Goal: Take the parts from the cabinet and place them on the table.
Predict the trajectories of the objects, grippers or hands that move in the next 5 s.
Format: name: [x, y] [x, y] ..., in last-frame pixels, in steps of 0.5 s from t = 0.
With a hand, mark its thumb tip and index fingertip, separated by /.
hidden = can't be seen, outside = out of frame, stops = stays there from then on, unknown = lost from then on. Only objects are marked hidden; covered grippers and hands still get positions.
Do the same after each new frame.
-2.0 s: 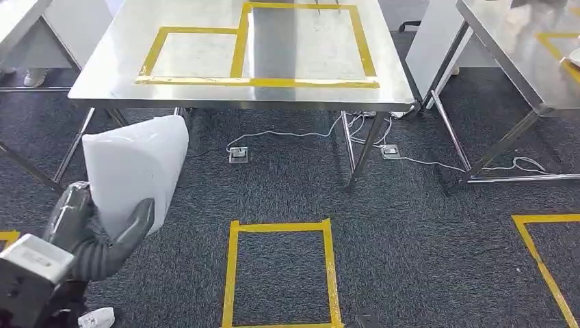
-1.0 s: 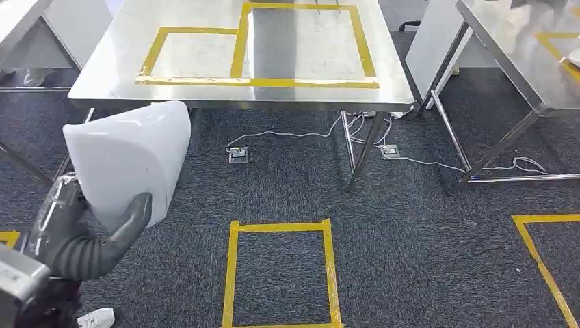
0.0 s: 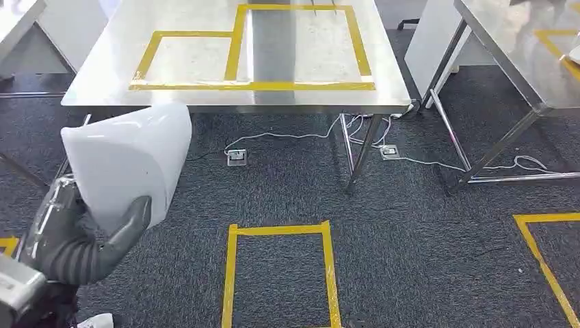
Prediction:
white plastic mirror cover: [128, 165] [102, 171] [110, 171] [118, 170] [124, 166] [123, 168] [124, 170] [129, 169] [133, 169] [123, 171] [120, 172]
left robot hand: [145, 199]/[118, 173] [125, 206]/[94, 181] [131, 206]/[102, 180] [137, 205]/[110, 178] [142, 202]/[116, 174] [140, 202]/[115, 175] [140, 203]/[115, 177] [144, 203]/[120, 176] [148, 202]/[124, 174] [140, 205]/[115, 178] [137, 206]/[112, 179]

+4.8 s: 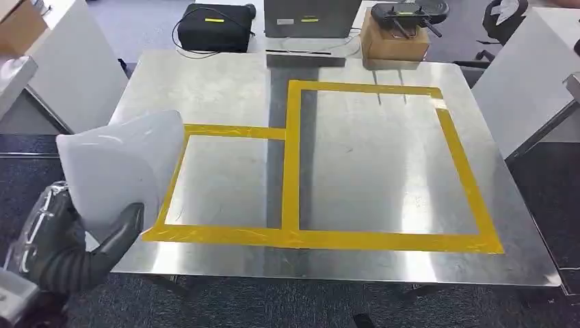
white plastic mirror cover: [120, 172] [120, 173] [117, 166] [166, 156] [197, 156] [193, 163] [189, 169] [194, 168] [186, 170] stops
left robot hand: [138, 206]/[111, 179] [137, 206]/[112, 179] [150, 188]/[134, 161] [202, 174]/[202, 150] [225, 174]/[233, 153] [216, 177]/[224, 157] [208, 179]/[216, 160] [224, 171]/[228, 121] [231, 166]/[244, 114] outside outside

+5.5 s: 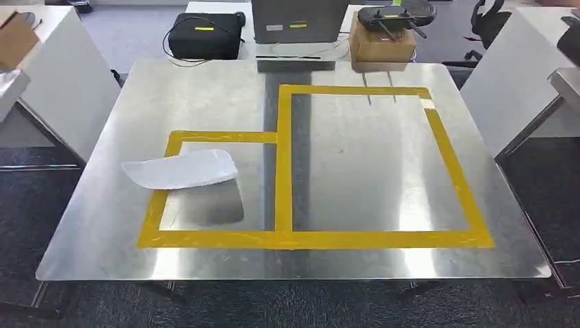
white plastic mirror cover: [182, 169] [192, 170] [198, 169] [199, 170] [197, 170] [196, 171] [196, 171] [197, 171] [198, 172] [206, 171] [196, 165]

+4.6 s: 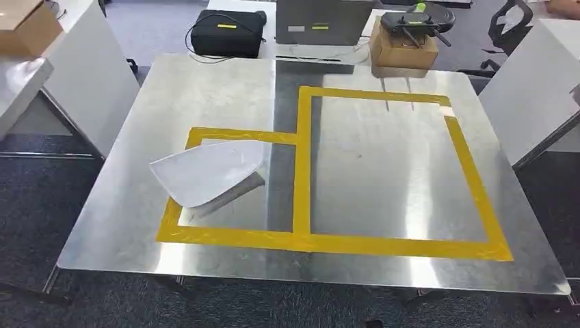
white plastic mirror cover: [208, 171] [193, 164] [210, 142] [210, 121] [218, 103] [225, 85] [226, 71] [232, 60] [235, 51] [231, 43] [227, 40]
human hand: outside outside outside outside outside outside outside outside [35, 242]/[43, 232] [36, 235]/[41, 225] [40, 228]/[44, 219]

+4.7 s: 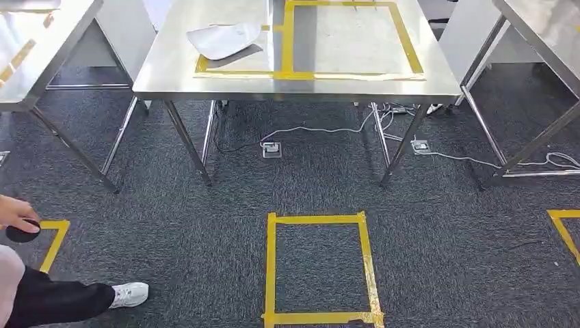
white plastic mirror cover: [224, 40] [229, 40] [233, 39] [238, 39] [159, 51] [106, 61] hidden hidden hidden hidden hidden
human hand: [37, 230]/[41, 221] [43, 226]/[46, 217] [48, 222]/[50, 213] [53, 218]/[55, 209] outside outside outside outside outside outside outside

